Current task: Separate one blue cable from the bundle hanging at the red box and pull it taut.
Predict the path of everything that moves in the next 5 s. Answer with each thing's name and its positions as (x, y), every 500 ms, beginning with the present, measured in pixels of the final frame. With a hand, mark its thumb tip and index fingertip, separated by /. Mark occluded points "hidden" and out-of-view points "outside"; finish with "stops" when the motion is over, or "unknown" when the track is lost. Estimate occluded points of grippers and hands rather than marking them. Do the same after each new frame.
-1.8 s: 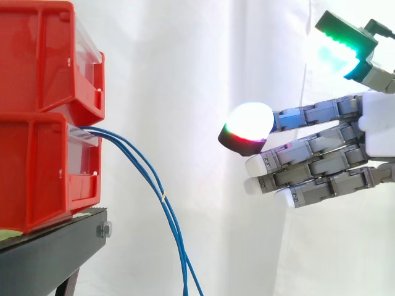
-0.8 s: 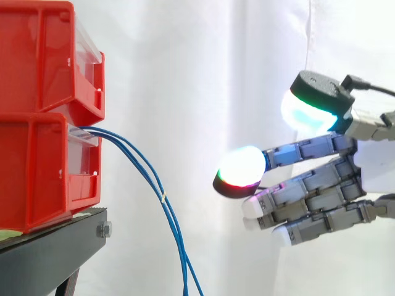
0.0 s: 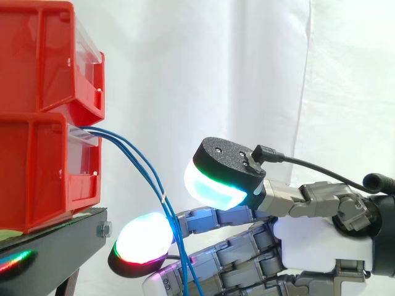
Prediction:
blue cable: (159, 191) (161, 192) (172, 187) (179, 182) (186, 176) (198, 167) (209, 150) (208, 135) stops
blue cable: (158, 194) (159, 195) (172, 189) (180, 184) (188, 179) (202, 171) (222, 156) (229, 143) (227, 140) stops
blue cable: (162, 190) (164, 191) (174, 187) (182, 183) (190, 179) (205, 172) (224, 157) (229, 143) (228, 140) stops
five-fingered robot hand: (199, 194)/(142, 222) (197, 181)/(143, 223) (195, 183)/(162, 209) (196, 184)/(172, 201) (197, 185)/(182, 194) (207, 172)/(198, 183) (220, 146)/(216, 162) (220, 136)/(219, 146) (220, 135)/(220, 145) (215, 129)/(221, 144) (216, 130)/(222, 143)

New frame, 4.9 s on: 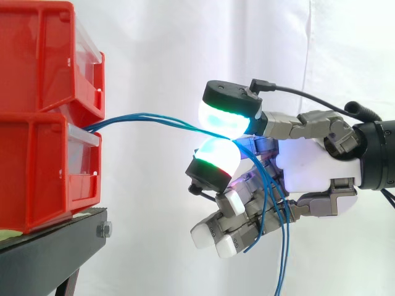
blue cable: (209, 133) (209, 131) (208, 130) (207, 129) (206, 128) (205, 127) (204, 126) (202, 124) (201, 123) (199, 124) (197, 121)
blue cable: (225, 138) (224, 136) (200, 158) (177, 180) (158, 197) stops
blue cable: (226, 138) (231, 138) (230, 137) (228, 137) (227, 136) (226, 135) (225, 133) (224, 132) (222, 132) (221, 132) (219, 129)
five-fingered robot hand: (215, 131)/(222, 143) (217, 129)/(223, 141) (216, 128)/(222, 140) (214, 127)/(221, 138) (213, 126)/(220, 137) (212, 125)/(219, 136) (211, 124)/(218, 135) (209, 118)/(216, 134) (208, 114)/(214, 133) (205, 119)/(211, 133) (203, 115)/(209, 131)

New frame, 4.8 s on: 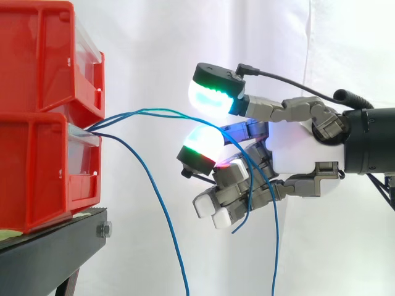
blue cable: (196, 120) (197, 123) (201, 115) (203, 107) (205, 102) (209, 103) (213, 101) (215, 100) (215, 102) (218, 105) (219, 105)
blue cable: (219, 129) (219, 130) (225, 124) (230, 118) (233, 115) (234, 117) (237, 119) stops
five-fingered robot hand: (203, 110)/(209, 130) (204, 123)/(209, 131) (203, 108)/(207, 122) (203, 98)/(205, 113) (204, 98)/(205, 108) (204, 94)/(206, 107) (203, 84)/(207, 105) (203, 76)/(208, 104) (204, 79)/(207, 105) (204, 89)/(206, 105) (203, 95)/(207, 105)

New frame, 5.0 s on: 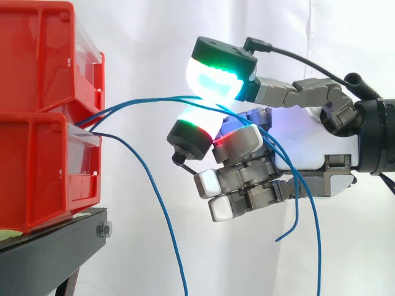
blue cable: (219, 105) (217, 102) (218, 104) (219, 116) (236, 110) (254, 103) (270, 92) (283, 75) (292, 64) stops
blue cable: (159, 197) (159, 197) (159, 197) (159, 197) (157, 198) (155, 198) (152, 199) (149, 200) stops
blue cable: (239, 118) (239, 118) (240, 118) (254, 130) (227, 149) (200, 168) (184, 179) stops
five-fingered robot hand: (203, 95)/(207, 105) (201, 87)/(207, 103) (201, 93)/(207, 103) (207, 108)/(211, 118) (229, 103)/(231, 113) (251, 98)/(252, 107) (269, 89)/(269, 97) (281, 71)/(282, 80) (289, 60)/(290, 68) stops

